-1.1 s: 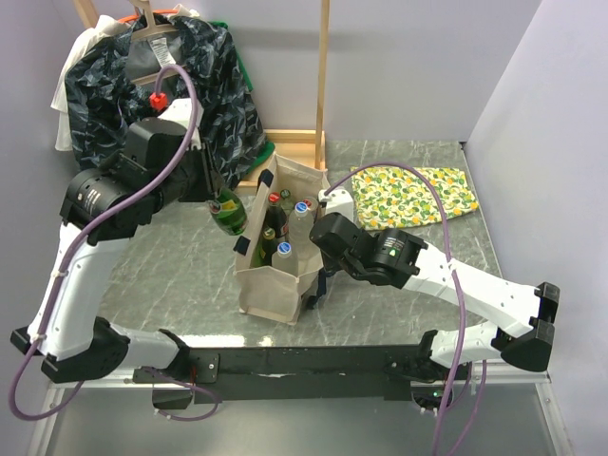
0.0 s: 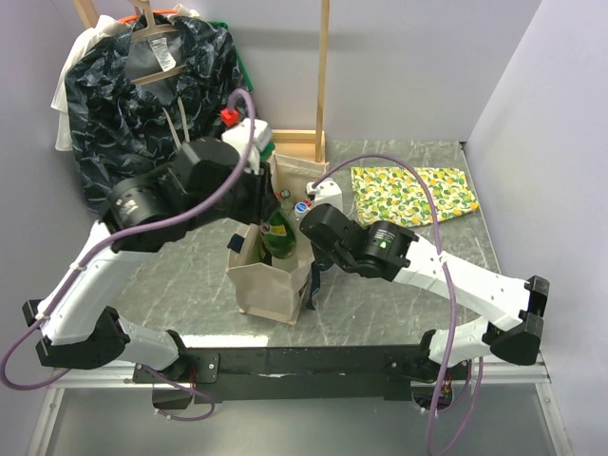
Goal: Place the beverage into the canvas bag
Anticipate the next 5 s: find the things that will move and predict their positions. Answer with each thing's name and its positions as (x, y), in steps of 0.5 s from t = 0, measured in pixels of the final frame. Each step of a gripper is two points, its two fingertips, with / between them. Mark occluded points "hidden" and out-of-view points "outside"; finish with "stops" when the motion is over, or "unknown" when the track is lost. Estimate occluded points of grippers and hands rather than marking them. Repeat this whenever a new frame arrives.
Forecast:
green glass bottle with yellow label: (276, 233) (289, 253) (290, 263) hidden hidden hidden hidden hidden (289, 284) (289, 284) hidden
robot's left gripper: (268, 200)/(279, 204) (283, 226)/(294, 231) (281, 248)/(292, 253) (279, 259)/(289, 263) (279, 265)/(289, 269) (280, 268)/(290, 271) (281, 268)/(291, 272) (283, 269)/(293, 272) (280, 273)/(290, 277) (281, 274)/(290, 278) (284, 277)/(294, 281)
robot's right gripper: (319, 243)/(319, 243) (316, 241)/(316, 241) (314, 241)/(314, 241) (314, 240)/(314, 240) (314, 240)/(314, 240) (313, 241)/(313, 241) (312, 242)/(312, 242) (310, 243)/(316, 241) (302, 234)/(323, 229) (323, 227)/(345, 224) (324, 225)/(347, 223)

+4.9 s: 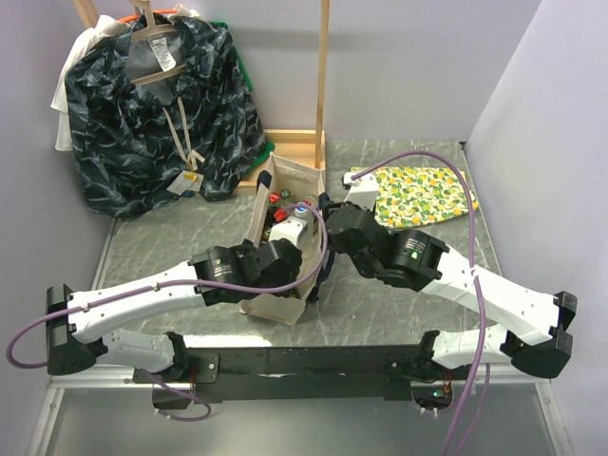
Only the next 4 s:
robot's left gripper: (284, 277)/(294, 281) (285, 277)/(294, 281) (281, 276)/(295, 281) (278, 274)/(299, 281) (271, 259)/(295, 265) (237, 237)/(274, 243) (211, 230)/(251, 232) (202, 228)/(244, 227) unknown
robot's right gripper: (324, 225)/(347, 223) (324, 225)/(347, 223) (323, 226)/(345, 224) (321, 227)/(344, 224) (321, 224)/(344, 222) (321, 223)/(344, 220) (323, 221)/(347, 218) (335, 222)/(359, 220) unknown

